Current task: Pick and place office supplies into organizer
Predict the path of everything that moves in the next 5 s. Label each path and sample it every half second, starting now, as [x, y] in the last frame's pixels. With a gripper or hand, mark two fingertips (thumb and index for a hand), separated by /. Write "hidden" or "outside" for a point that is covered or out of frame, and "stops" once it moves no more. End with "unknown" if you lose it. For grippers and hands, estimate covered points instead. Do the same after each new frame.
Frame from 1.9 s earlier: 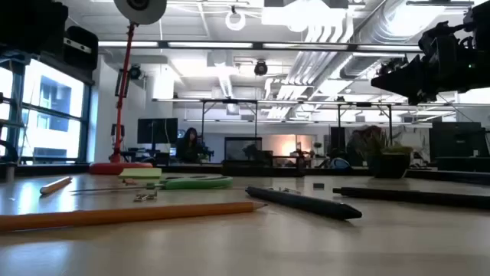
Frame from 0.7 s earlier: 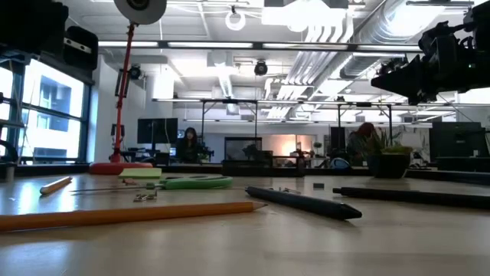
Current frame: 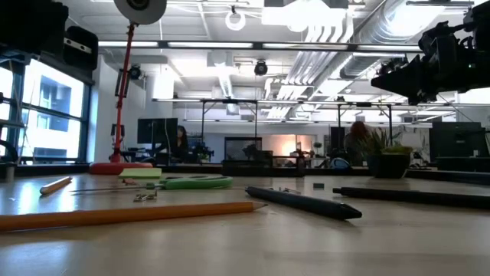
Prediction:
robot's left gripper: [63, 9]/[63, 9] [63, 9]/[63, 9] [63, 9]/[63, 9] [63, 9]/[63, 9] [71, 10]/[71, 9] [98, 15]/[98, 15] [129, 18]/[125, 12] [153, 56]/[144, 46] [142, 83]/[131, 76] [135, 94]/[123, 88] [114, 120]/[103, 115]
robot's right gripper: [371, 85]/[371, 85] [371, 85]/[371, 85] [371, 85]/[371, 85] [371, 85]/[371, 85] [371, 85]/[371, 85] [371, 72]/[371, 72] [366, 83]/[366, 83] [349, 99]/[348, 108] [358, 150]/[358, 155] [368, 181]/[370, 184] [371, 185]/[371, 187]

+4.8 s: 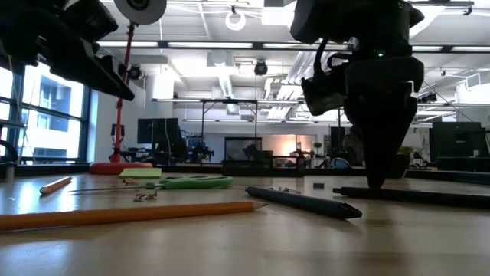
orange pencil: [56, 185] [56, 185] [56, 185] [56, 185] [53, 185] [46, 184] [56, 174] [125, 138] [197, 92] [233, 77] [238, 97]
robot's left gripper: [131, 100]/[119, 95] [87, 151]/[87, 145] [64, 165]/[70, 160] [62, 162]/[74, 156] [57, 179]/[73, 175] [40, 188]/[53, 187] [50, 184]/[51, 184] [156, 125]/[156, 125] [226, 64]/[226, 64] [236, 68]/[236, 68] [240, 80]/[240, 80]
robot's right gripper: [375, 185]/[374, 187] [370, 185]/[369, 187] [378, 187]/[371, 186] [364, 185]/[354, 180] [355, 182]/[342, 175] [352, 182]/[340, 176] [362, 184]/[349, 179] [367, 170]/[362, 163] [333, 100]/[336, 96] [328, 78]/[335, 73] [343, 93]/[351, 89]

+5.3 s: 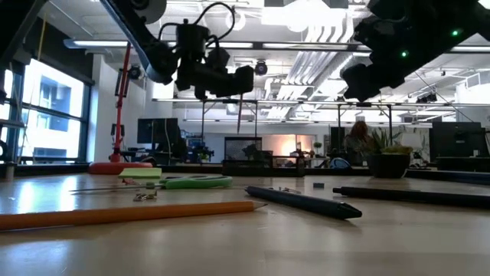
orange pencil: [240, 103] [241, 121] [247, 136] [253, 143] stops
black pen: [416, 197] [416, 197] [416, 197] [416, 197] [416, 197] [416, 197] [418, 196] [410, 193] [349, 147] [289, 171] [277, 179]
robot's left gripper: [242, 92]/[242, 91] [241, 109]/[241, 109] [238, 120]/[245, 119] [246, 90]/[255, 89] [243, 89]/[248, 87] [213, 89]/[214, 88] [152, 101]/[150, 100] [160, 91]/[159, 90] [156, 95]/[155, 95] [171, 72]/[170, 71] [172, 77]/[171, 77]
robot's right gripper: [345, 96]/[353, 92] [345, 95]/[352, 90] [343, 103]/[350, 99] [353, 135]/[354, 133] [369, 120]/[363, 128] [393, 175]/[384, 173] [384, 195]/[376, 192] [380, 194]/[379, 193] [335, 146]/[335, 146] [292, 78]/[292, 78] [294, 132]/[295, 133]

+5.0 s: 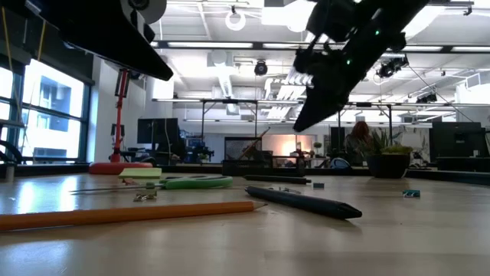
black pen: [277, 179] [277, 179] [283, 179] [283, 179] [283, 179] [283, 179] [286, 179] [291, 182] [294, 181] stops
robot's left gripper: [172, 77]/[171, 77] [167, 79]/[167, 79] [236, 77]/[235, 77] [286, 123]/[285, 125] [293, 160]/[291, 163] [289, 174]/[288, 179] [295, 178]/[294, 179] [300, 179]/[300, 179] [301, 173]/[297, 178] [302, 187]/[300, 191] [300, 193]/[300, 194]
robot's right gripper: [294, 132]/[295, 133] [291, 174]/[294, 172] [317, 148]/[318, 148] [346, 101]/[344, 104] [364, 89]/[360, 92] [377, 77]/[372, 81] [384, 74]/[378, 79] [388, 72]/[381, 78] [396, 68]/[388, 75] [408, 60]/[399, 68] [417, 41]/[407, 53]

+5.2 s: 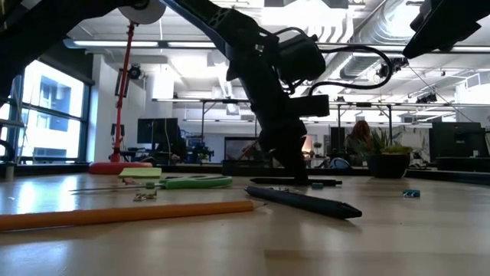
black pen: [296, 182] [295, 118] [288, 82] [267, 104] [252, 127] [249, 147] stops
hand on the left: outside outside outside [38, 5]/[100, 11] [78, 4]/[125, 45] [116, 2]/[104, 65] outside outside outside outside outside
robot's left gripper: [304, 184]/[304, 185] [307, 88]/[307, 88] [295, 78]/[295, 78] [266, 101]/[266, 101] [259, 121]/[259, 121] [254, 127]/[260, 126] [254, 102]/[258, 99] [253, 108]/[253, 107] [228, 122]/[228, 122] [220, 92]/[220, 92] [218, 88]/[218, 88]
robot's right gripper: [419, 43]/[408, 54] [400, 49]/[393, 56] [390, 98]/[386, 103] [383, 93]/[380, 97] [380, 89]/[376, 93] [380, 89]/[376, 93] [383, 120]/[379, 124] [431, 146]/[415, 146] [418, 163]/[399, 160] [431, 190]/[407, 186] [428, 196]/[404, 193]

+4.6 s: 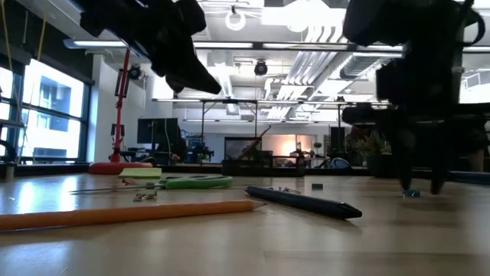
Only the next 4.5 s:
teal binder clip: [411, 193] [414, 196] [414, 196] [414, 196] [416, 197] [418, 197] [420, 198] [314, 154] [262, 126] [251, 146]
robot's left gripper: [220, 90]/[220, 90] [218, 88]/[218, 88] [218, 88]/[218, 88] [215, 91]/[215, 91] [215, 91]/[215, 91] [215, 91]/[215, 91] [215, 91]/[215, 91] [215, 91]/[215, 91] [214, 92]/[214, 92] [211, 96]/[211, 96]
robot's right gripper: [433, 194]/[408, 190] [429, 196]/[405, 192] [404, 167]/[389, 169] [398, 175]/[389, 172] [410, 201]/[397, 193] [418, 204]/[411, 200] [419, 195]/[416, 194] [310, 154]/[309, 152] [257, 120]/[258, 120] [249, 150]/[249, 150]

